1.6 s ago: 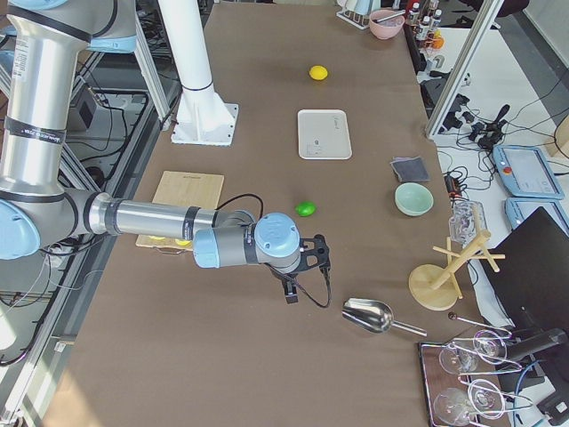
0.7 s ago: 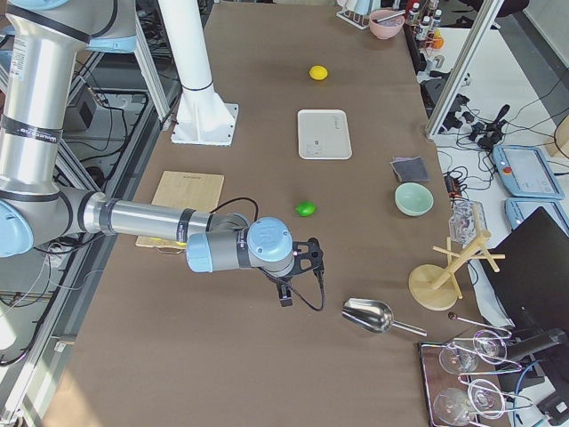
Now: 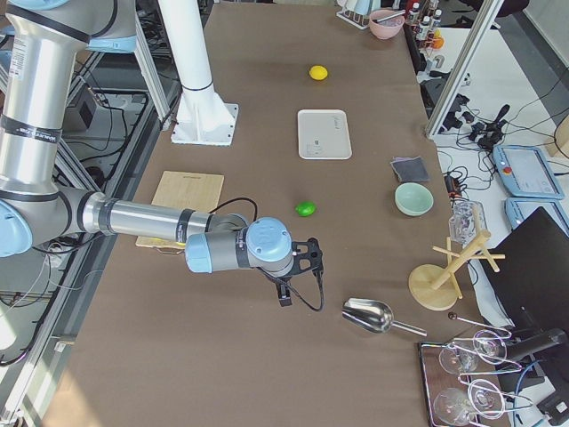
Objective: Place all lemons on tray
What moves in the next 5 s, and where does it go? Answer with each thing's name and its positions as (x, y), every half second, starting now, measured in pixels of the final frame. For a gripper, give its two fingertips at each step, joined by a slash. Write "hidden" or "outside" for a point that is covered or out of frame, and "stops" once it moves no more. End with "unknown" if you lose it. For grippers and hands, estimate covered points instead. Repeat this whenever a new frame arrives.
yellow lemon: (318, 73) (318, 73) (318, 73) (318, 73) (318, 73) (318, 73) (318, 73) (318, 73) (320, 75) (322, 80) (326, 93)
left gripper: (286, 306)/(285, 301) (293, 291)/(293, 285) (301, 271)/(301, 266) (312, 244)/(313, 239) (317, 228)/(318, 223) (316, 225)/(317, 220) stops
right gripper: outside outside (327, 24)/(327, 21) (327, 45)/(327, 43) (322, 63)/(323, 60) (314, 76)/(315, 71) (314, 79)/(316, 72) (315, 82)/(317, 72) (317, 83)/(320, 73) (321, 88)/(322, 78) (327, 101)/(325, 92)

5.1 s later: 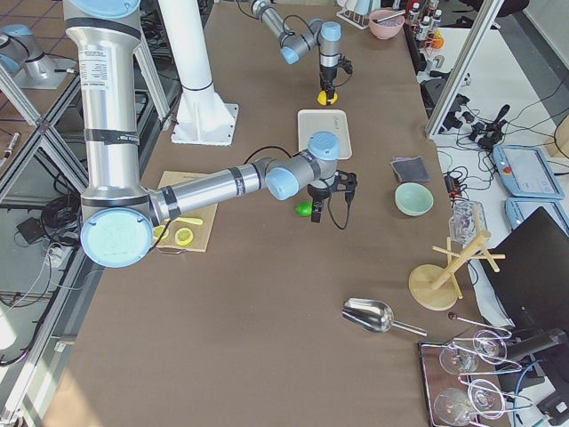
yellow lemon: (327, 97) (326, 103) (324, 109) stops
green lemon: (305, 209) (305, 209) (305, 209) (305, 209) (305, 209) (305, 209) (304, 209) (304, 209) (307, 201) (312, 189) (316, 177)
left gripper: (316, 222)/(317, 217) (316, 222)/(317, 216) (316, 221)/(317, 215) (315, 218)/(316, 213) (314, 215)/(315, 209) (312, 215)/(312, 208) (310, 216)/(308, 207) (307, 217)/(303, 206) (308, 209)/(306, 198) (309, 197)/(312, 186) (312, 186)/(317, 175)
right gripper: (329, 105)/(326, 95) (328, 109)/(323, 101) (327, 114)/(321, 106) (335, 95)/(330, 88) (344, 72)/(341, 66) (345, 63)/(344, 58) (343, 61)/(342, 56) stops

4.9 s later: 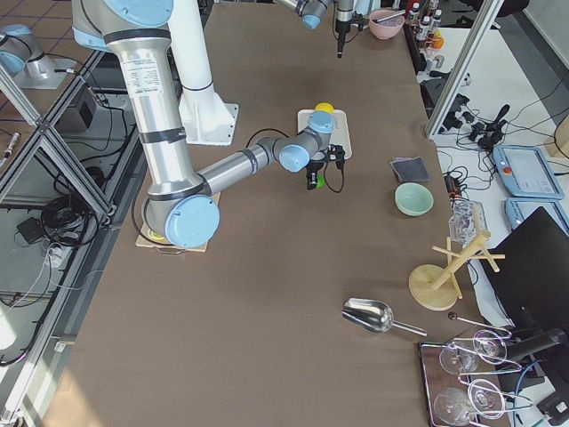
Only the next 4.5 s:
green lemon: (316, 181) (318, 169) (320, 158) (321, 149) stops
left gripper: (310, 189)/(316, 178) (316, 179)/(319, 167) (321, 169)/(323, 157) (329, 176)/(330, 164) (344, 222)/(344, 212) (348, 257)/(348, 249) (337, 276)/(337, 270) (333, 281)/(334, 276) stops
right gripper: (340, 58)/(340, 54) (340, 58)/(340, 55) (340, 58)/(340, 55) (341, 53)/(342, 50) (346, 35)/(347, 31) (349, 24)/(350, 20) outside outside outside outside

